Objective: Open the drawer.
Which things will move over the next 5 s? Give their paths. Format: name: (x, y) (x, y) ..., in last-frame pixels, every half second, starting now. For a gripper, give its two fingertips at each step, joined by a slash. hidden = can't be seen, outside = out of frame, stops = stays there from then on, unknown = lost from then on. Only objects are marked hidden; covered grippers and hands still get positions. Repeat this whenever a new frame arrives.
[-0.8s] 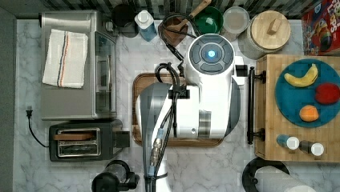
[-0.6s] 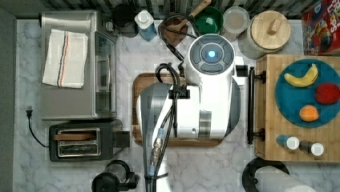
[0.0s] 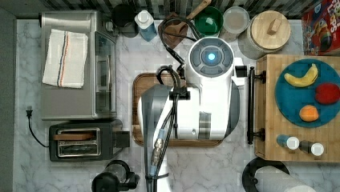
gripper: (213, 94)/(192, 76) (218, 98)/(193, 91) (238, 100)/(211, 97) (269, 100)/(243, 97) (272, 106)/(247, 103) (260, 102)/(236, 101) (262, 101)/(238, 101) (265, 102)/(242, 101) (260, 107)/(237, 106) (258, 112)/(236, 111) (256, 114)/(235, 109)

